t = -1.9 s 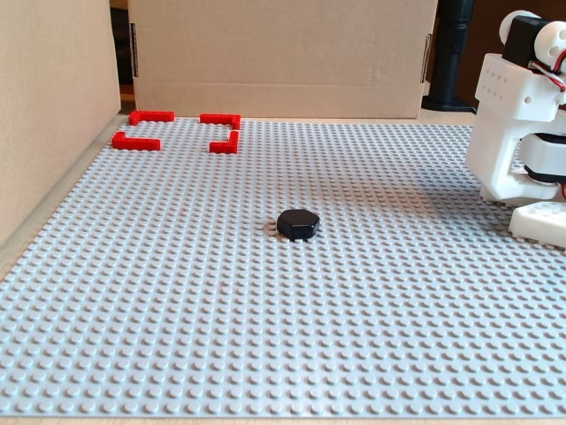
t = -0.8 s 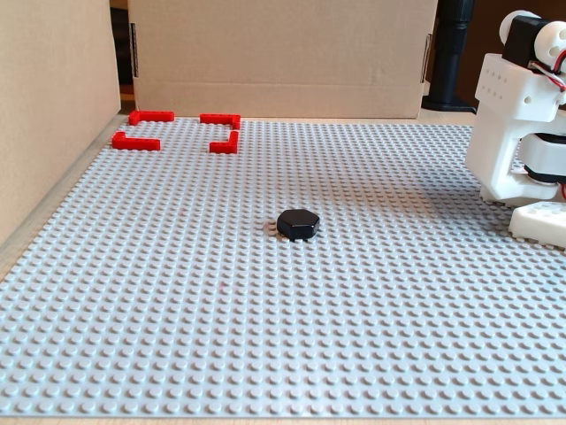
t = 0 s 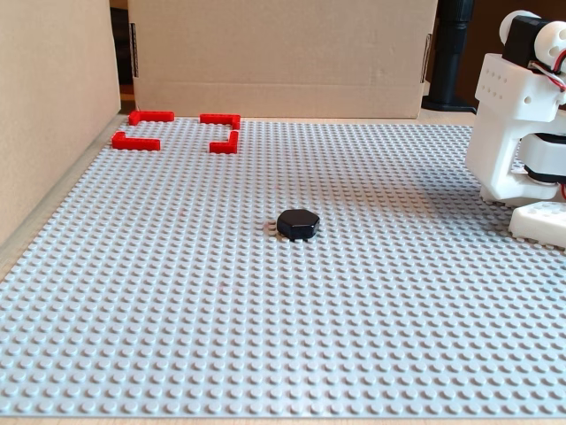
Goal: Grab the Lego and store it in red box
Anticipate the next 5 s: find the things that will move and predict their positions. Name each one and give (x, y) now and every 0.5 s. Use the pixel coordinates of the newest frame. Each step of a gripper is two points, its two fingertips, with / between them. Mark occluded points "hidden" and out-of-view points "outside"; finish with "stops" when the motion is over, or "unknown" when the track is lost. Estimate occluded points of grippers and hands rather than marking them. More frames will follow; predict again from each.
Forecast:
white robot gripper: outside outside outside outside outside outside (322, 122)/(302, 111) (318, 160)/(301, 145) (314, 199)/(298, 181) (313, 209)/(295, 189) (315, 227)/(296, 208)

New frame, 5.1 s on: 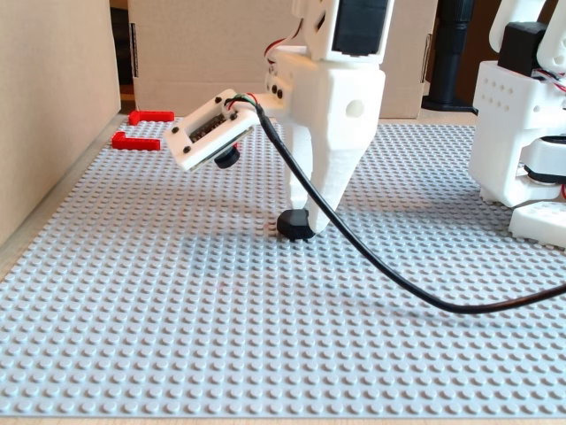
black hexagonal Lego piece: (298, 224) (298, 226) (296, 226) (276, 106) (255, 18) (220, 12) (212, 57) (213, 101) (215, 107) (218, 113) (209, 119)
white robot gripper: (316, 231)/(297, 213) (314, 240)/(298, 219) (305, 241)/(293, 220) (288, 122)/(272, 106) (249, 25)/(259, 18) (213, 19)/(227, 12) (205, 66)/(220, 58) (205, 109)/(220, 101) (208, 112)/(222, 106) (210, 115)/(225, 111) (202, 120)/(216, 115)

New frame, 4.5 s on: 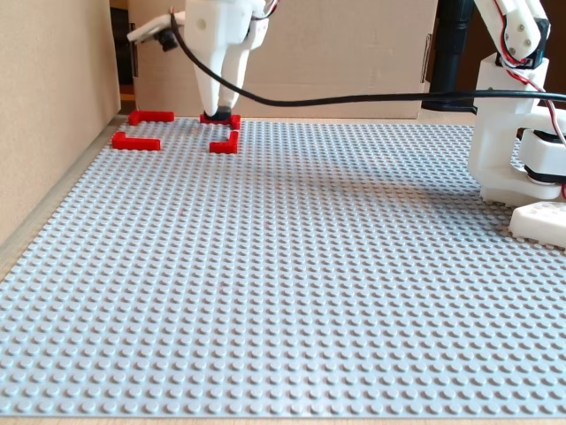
black hexagonal Lego piece: (218, 113) (209, 119) (200, 125) (192, 130) stops
white robot gripper: (210, 115)/(225, 111) (202, 120)/(216, 115) (193, 125)/(208, 120) (185, 129)/(199, 124) (202, 104)/(220, 99) outside outside outside outside outside outside

